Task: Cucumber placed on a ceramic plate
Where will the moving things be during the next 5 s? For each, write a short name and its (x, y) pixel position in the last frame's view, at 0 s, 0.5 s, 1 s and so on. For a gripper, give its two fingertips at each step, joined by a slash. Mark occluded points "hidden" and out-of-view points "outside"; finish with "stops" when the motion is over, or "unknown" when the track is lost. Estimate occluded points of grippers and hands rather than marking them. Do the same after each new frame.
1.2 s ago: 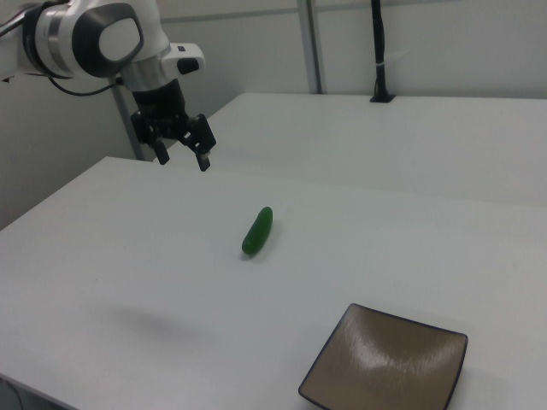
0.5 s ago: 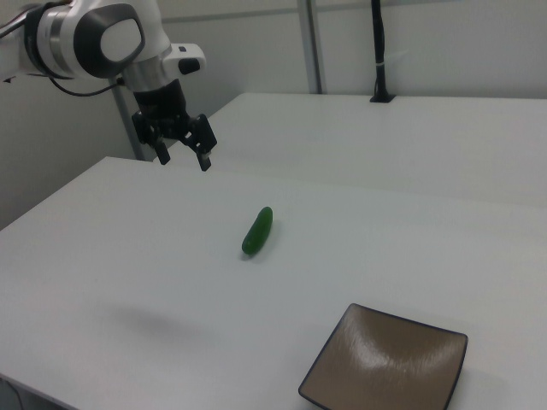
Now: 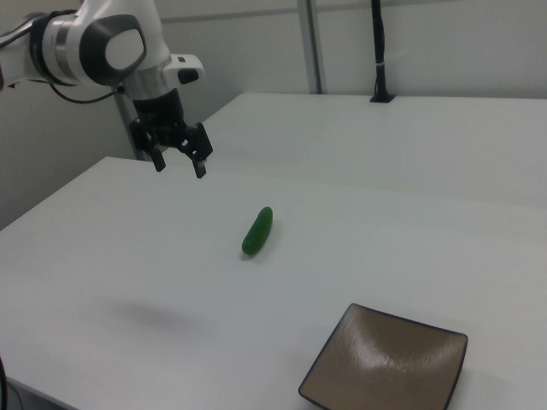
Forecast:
green cucumber: (258, 231) (258, 231) (258, 231) (258, 231) (258, 231) (258, 231) (258, 231) (256, 224) (246, 200) (244, 182) (275, 207)
gripper: (201, 175)/(164, 170) (227, 174)/(192, 168) (256, 183)/(223, 177) (270, 202)/(239, 197) (272, 214)/(241, 210) (273, 223)/(243, 220) (274, 232)/(247, 231) (269, 231)/(255, 230) (266, 194)/(252, 193) (248, 174)/(233, 172) (229, 184)/(213, 182)

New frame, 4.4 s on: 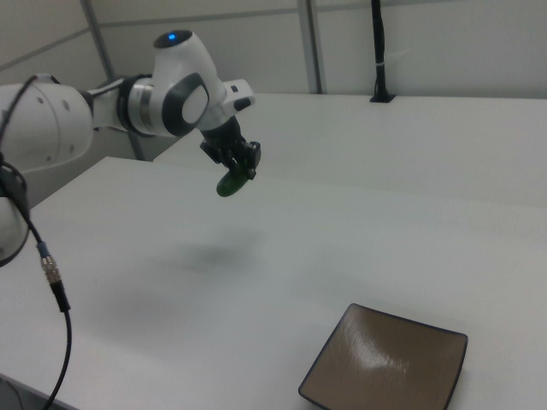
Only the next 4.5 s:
green cucumber: (237, 177) (268, 201) (299, 226) (327, 259) (349, 306) (372, 354) (382, 366) stops
gripper: (253, 177)/(239, 175) (228, 181)/(212, 178) (280, 205)/(262, 202) (357, 272)/(334, 270) (391, 339)/(367, 336) (394, 359)/(369, 355) (408, 341)/(354, 334) (365, 250)/(312, 244) (292, 185)/(249, 175) (223, 167)/(188, 157)

